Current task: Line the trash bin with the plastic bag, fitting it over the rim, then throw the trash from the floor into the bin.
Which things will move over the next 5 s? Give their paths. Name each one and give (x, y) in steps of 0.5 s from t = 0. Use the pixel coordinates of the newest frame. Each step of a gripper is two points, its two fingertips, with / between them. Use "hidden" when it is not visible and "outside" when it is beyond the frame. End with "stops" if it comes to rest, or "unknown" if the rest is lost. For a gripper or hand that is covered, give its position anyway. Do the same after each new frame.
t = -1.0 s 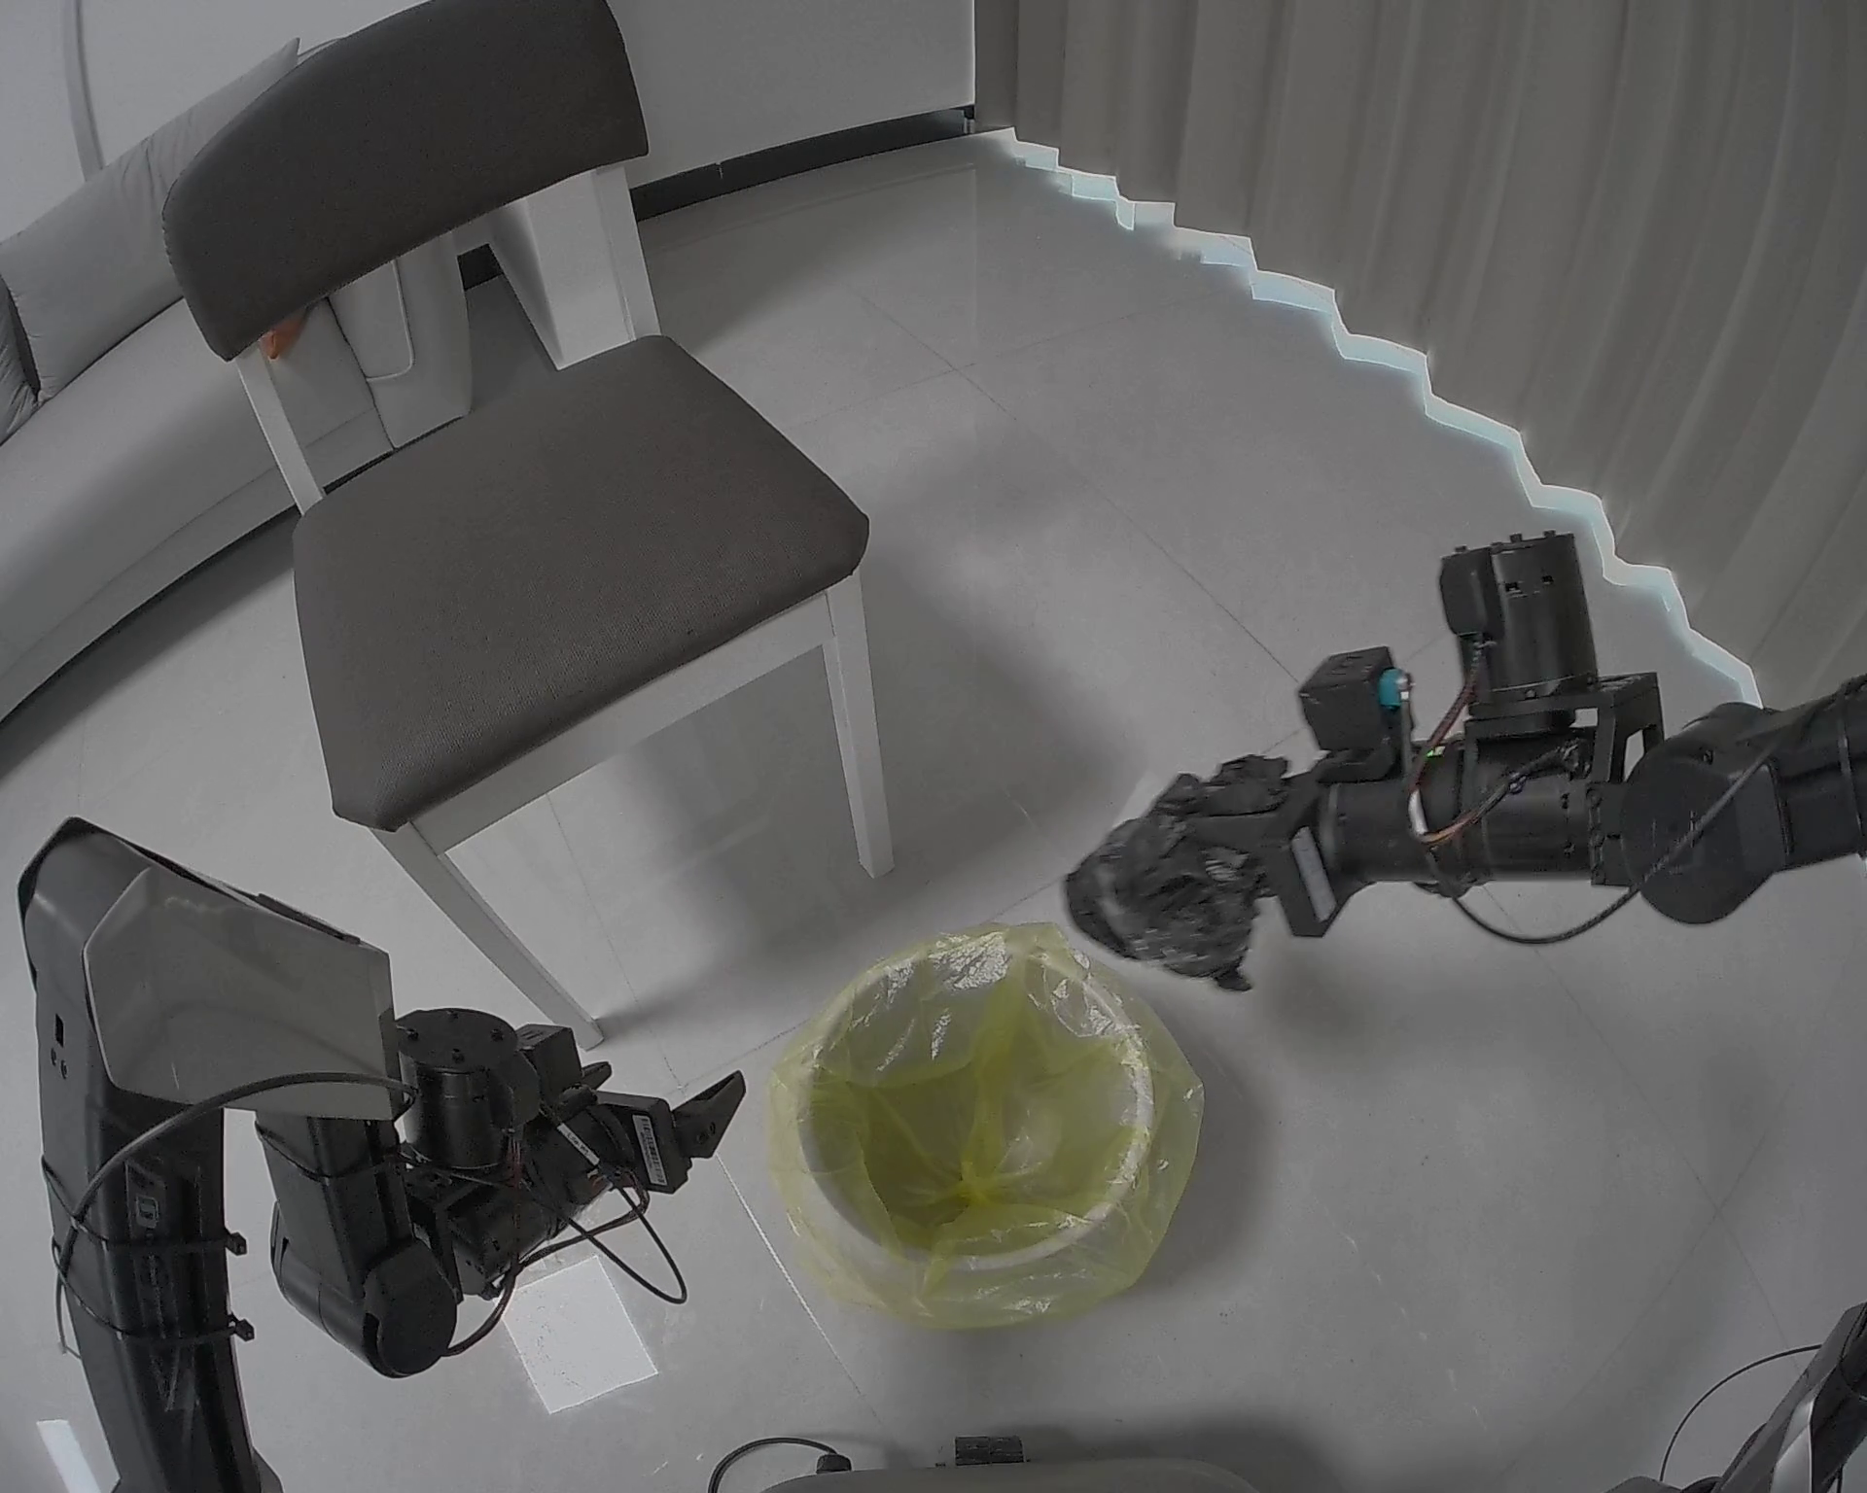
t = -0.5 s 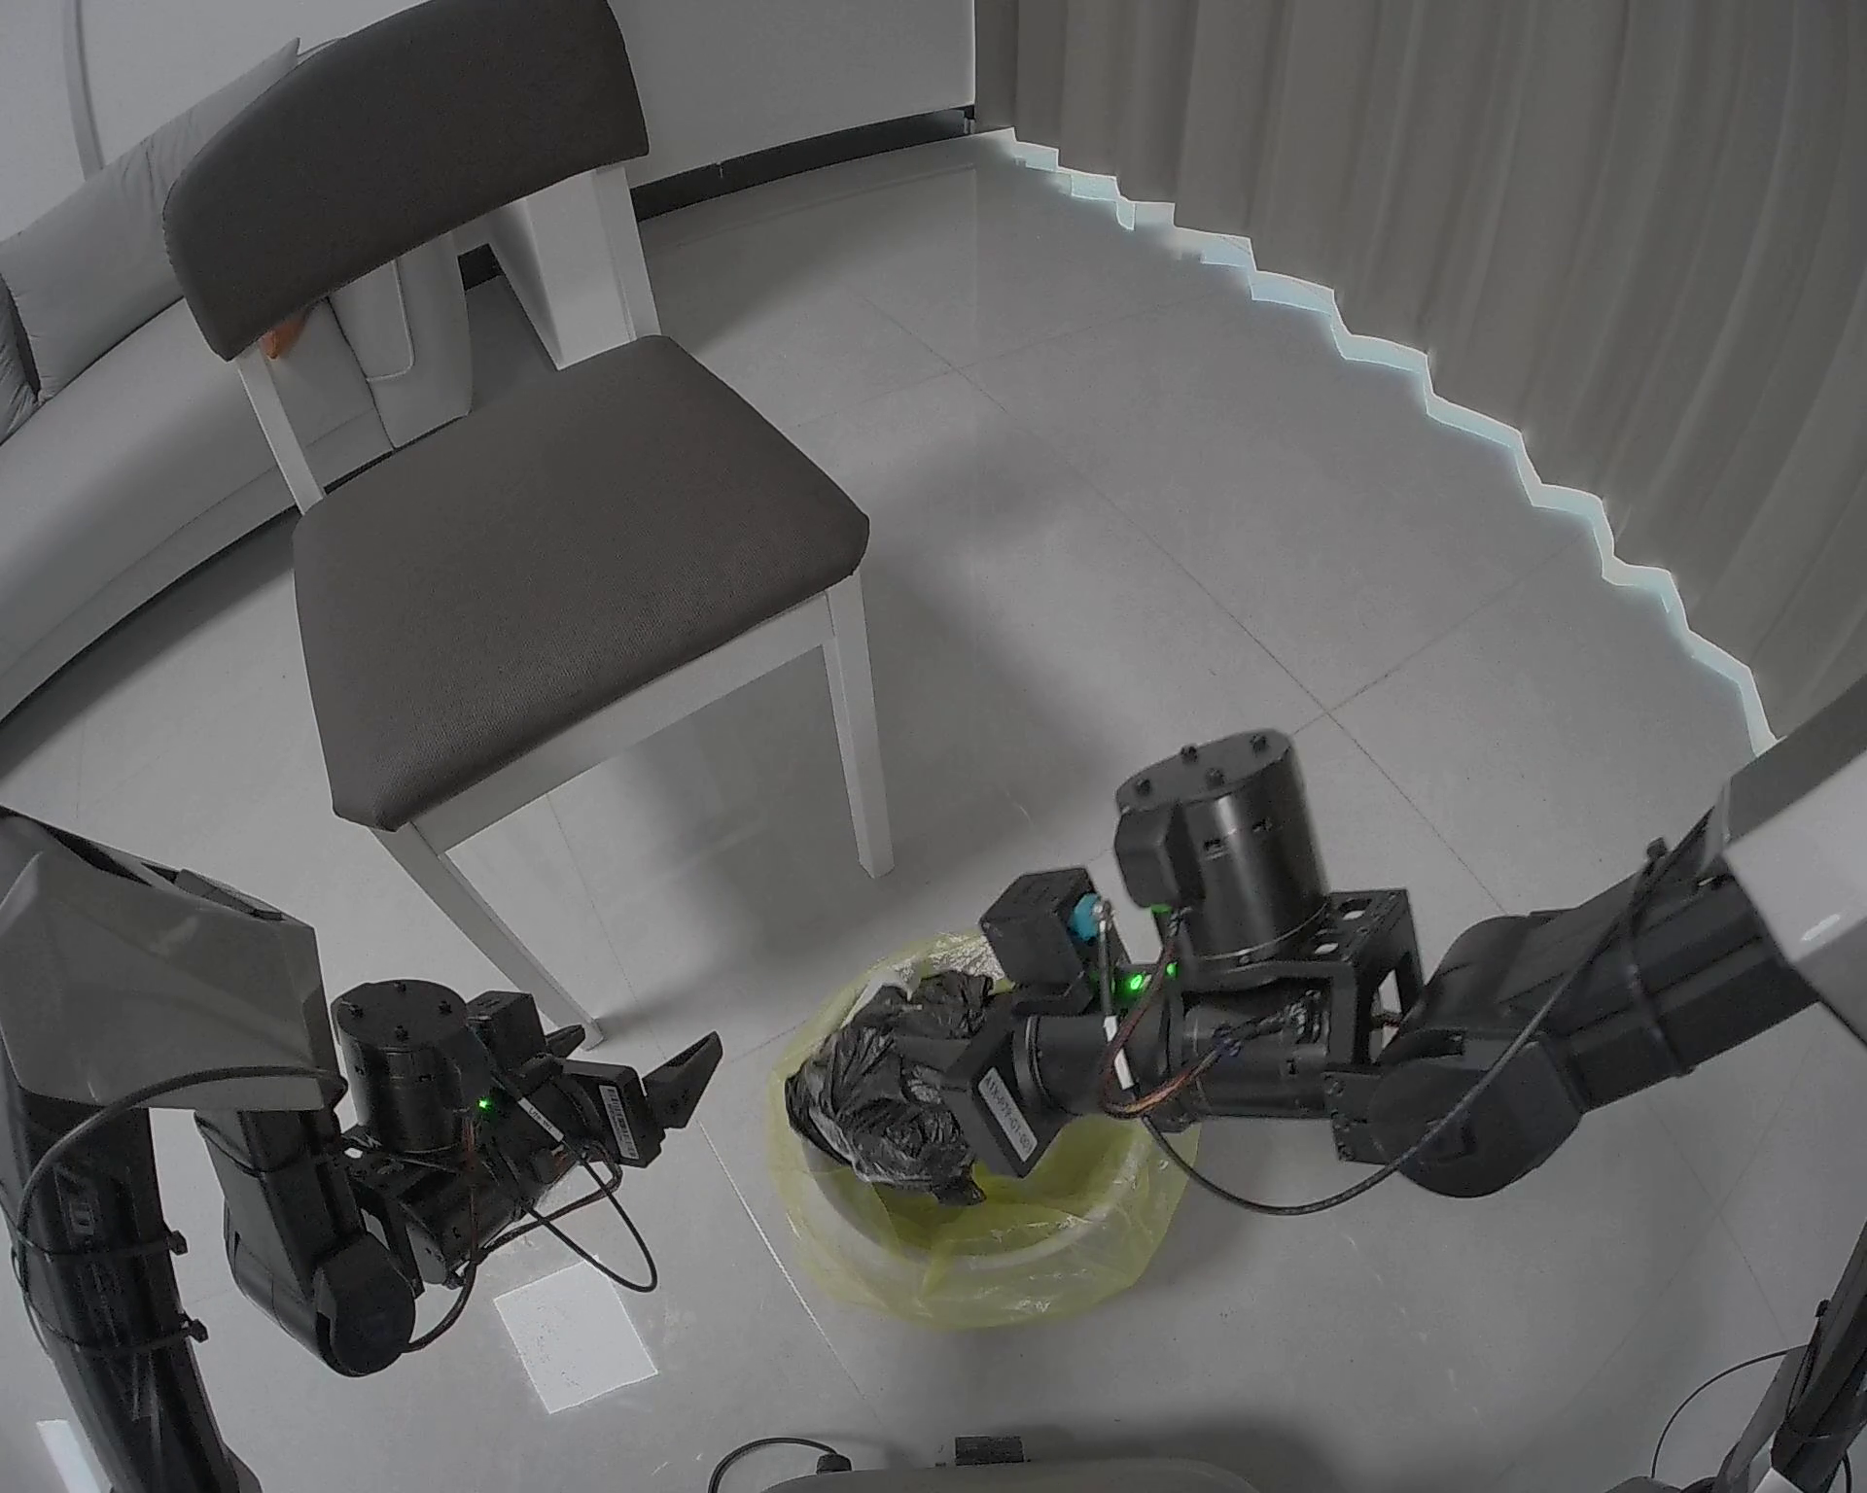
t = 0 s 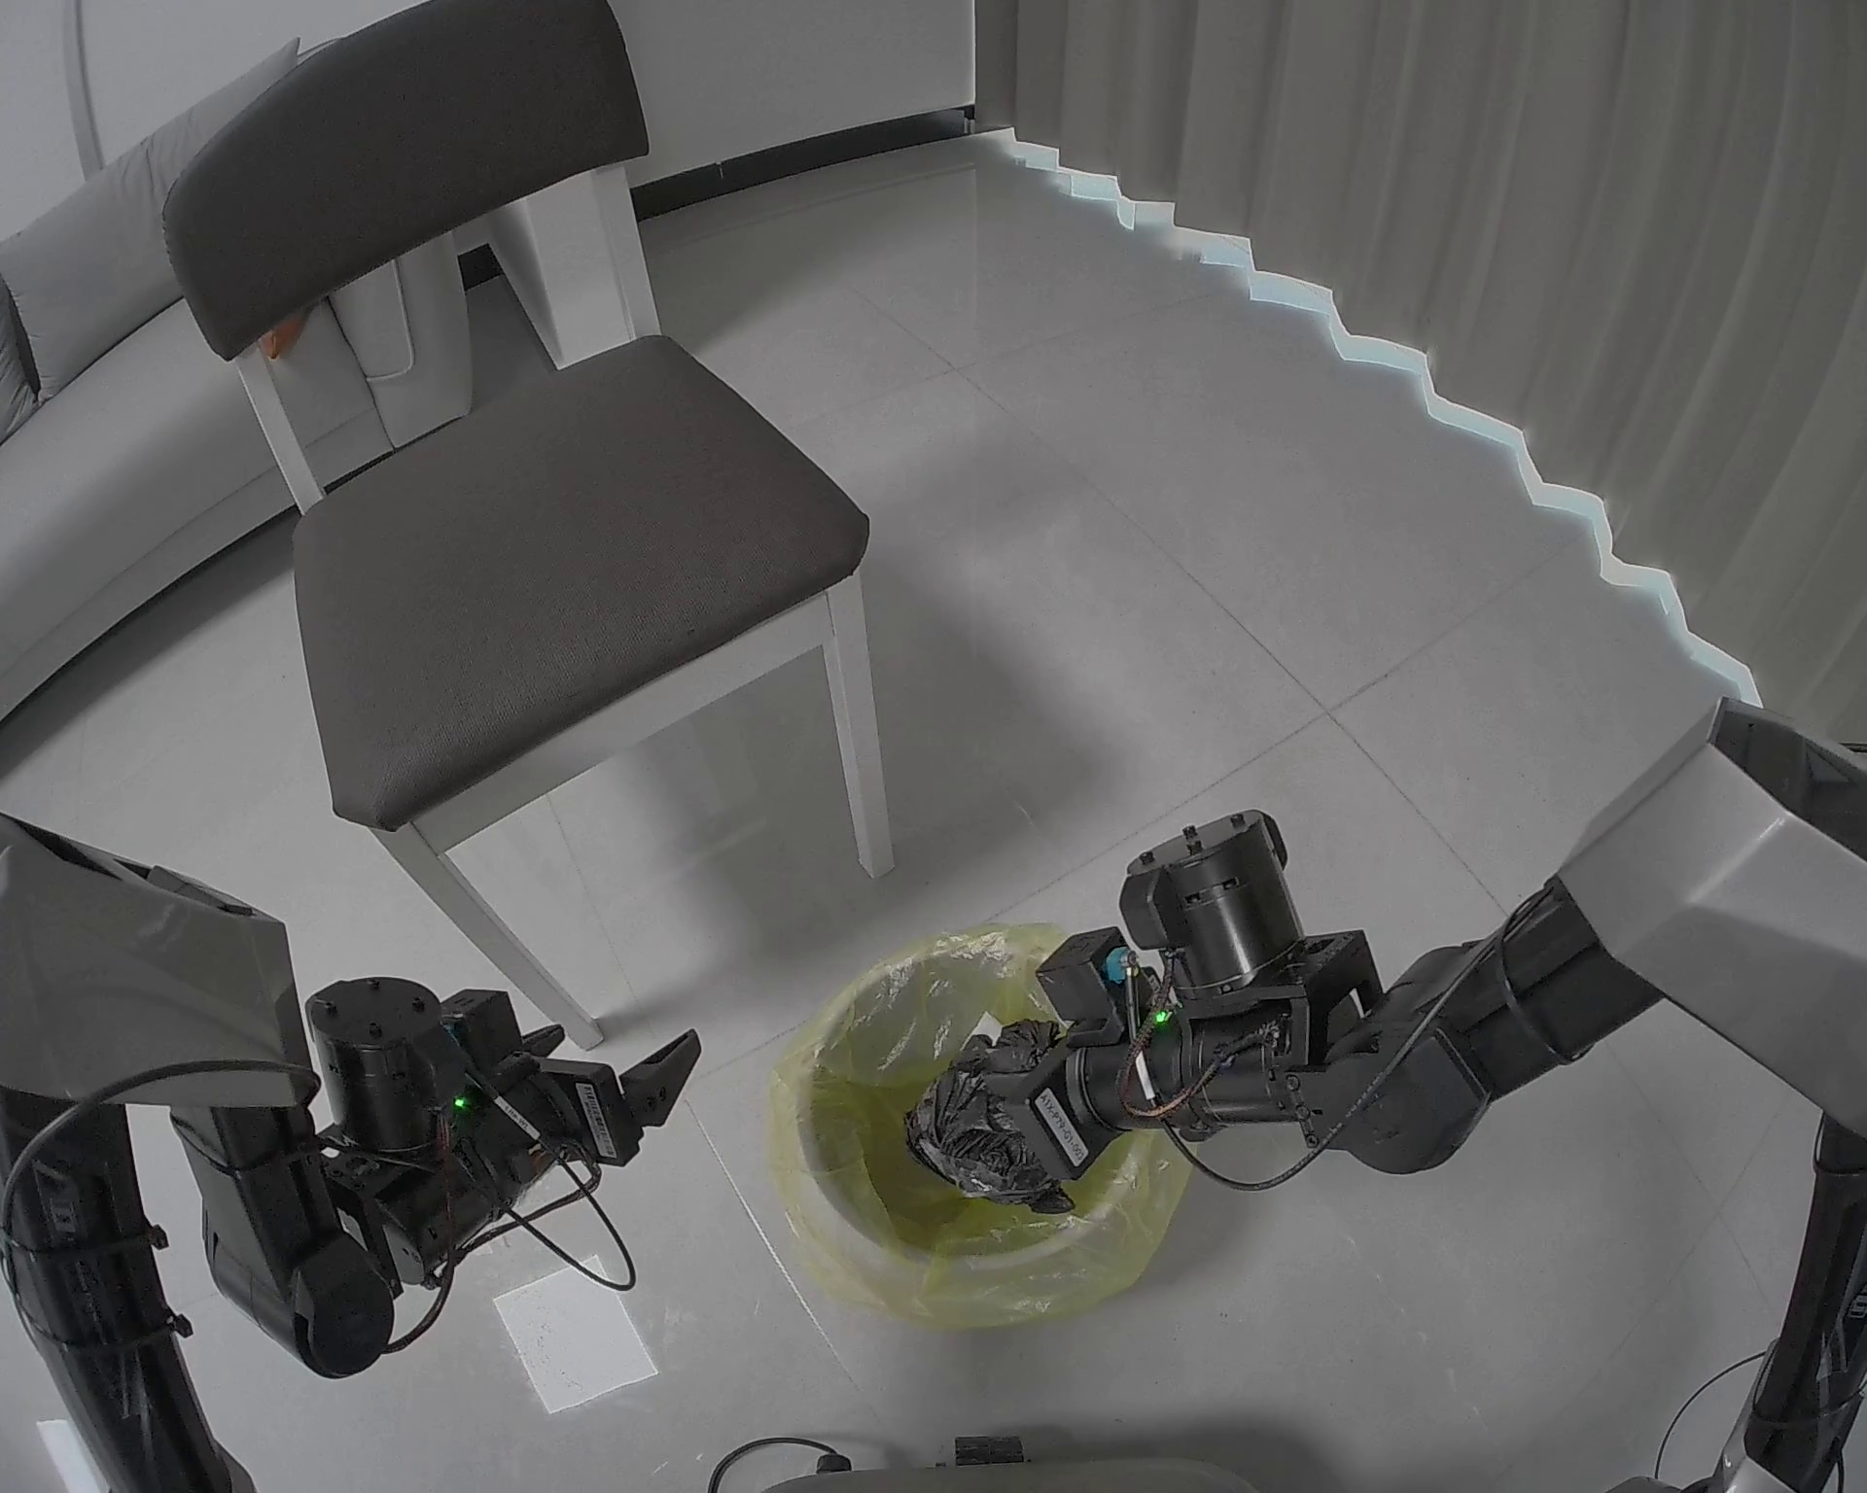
crumpled black plastic trash: (995, 1120) (1003, 1129) (1007, 1140) (993, 1156) (980, 1172) stops
robot's left gripper: (566, 1038)/(695, 1049) (563, 1038)/(691, 1047) (570, 1042)/(698, 1052) (588, 1036)/(717, 1047) (647, 1056)/(773, 1071) (668, 1073)/(786, 1090) (657, 1063)/(774, 1081) (621, 1031)/(744, 1049) (583, 1002)/(711, 1018) (465, 911)/(605, 927) (271, 934)/(405, 959)
robot's right gripper: (991, 1076)/(996, 1071) (1021, 1145)/(1026, 1139) (994, 1104)/(999, 1099) (933, 1122)/(1024, 1039) (1063, 1064)/(1164, 984) (1188, 1063)/(1284, 987) (1193, 1086)/(1285, 1010) (1157, 1074)/(1244, 1006) (1241, 1045)/(1331, 975) (1450, 855)/(1562, 794) (1715, 847)/(1810, 791)

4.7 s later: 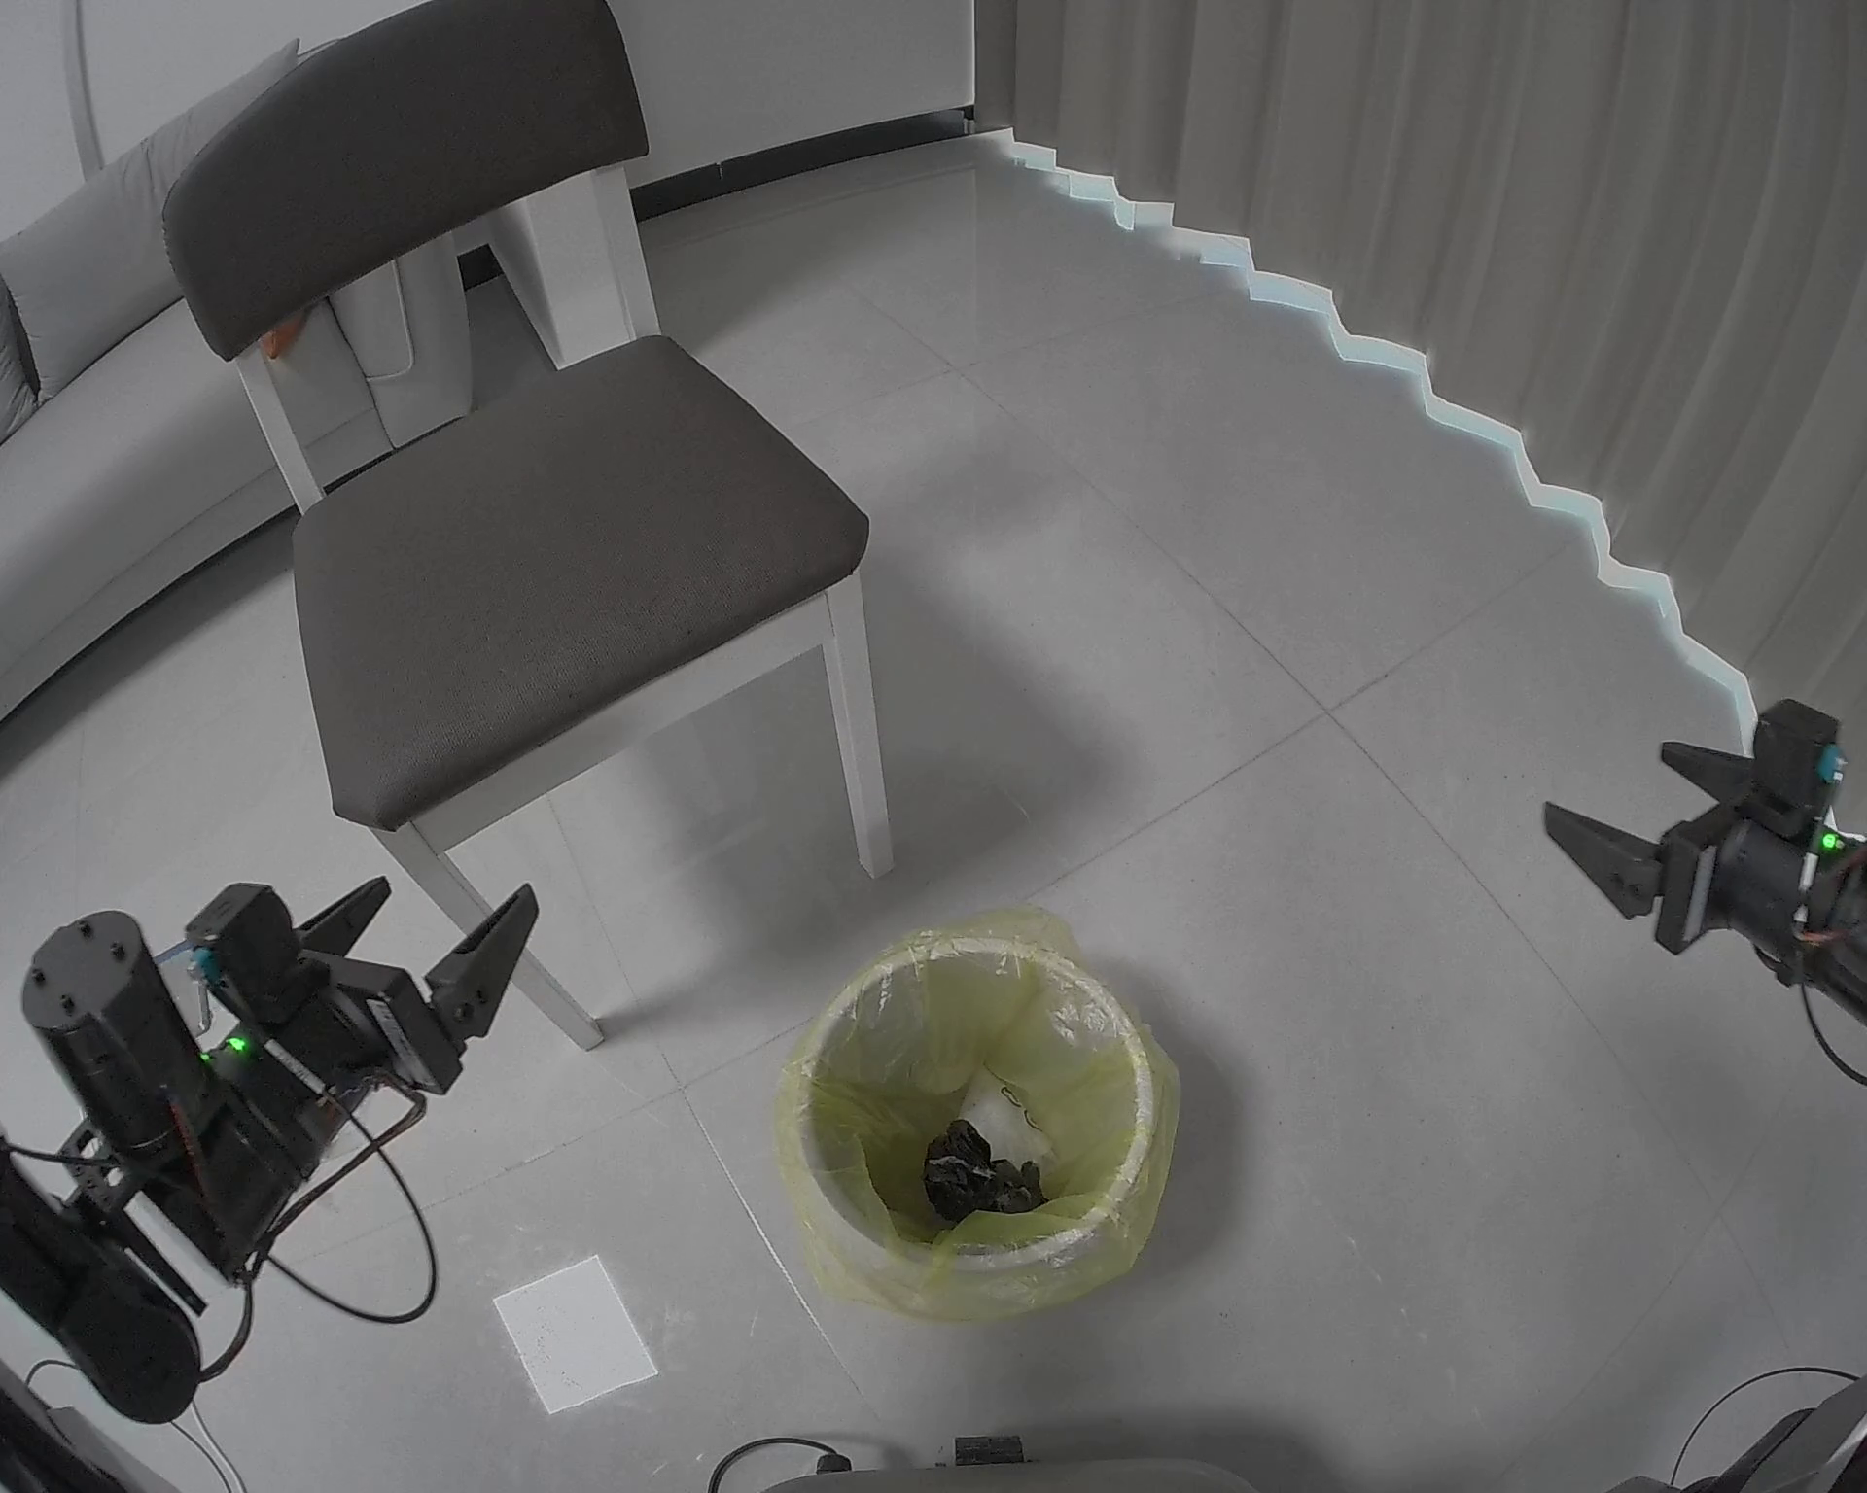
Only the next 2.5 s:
robot's left gripper: (387, 895)/(527, 911) (191, 984)/(314, 1017) (93, 1202)/(203, 1268) (81, 1243)/(207, 1302) (88, 1249)/(216, 1311) (88, 1249)/(218, 1312)
robot's right gripper: (1559, 806)/(1671, 753) (1791, 957)/outside (1845, 1189)/outside (1781, 1233)/outside (1775, 1240)/outside (1792, 1221)/outside

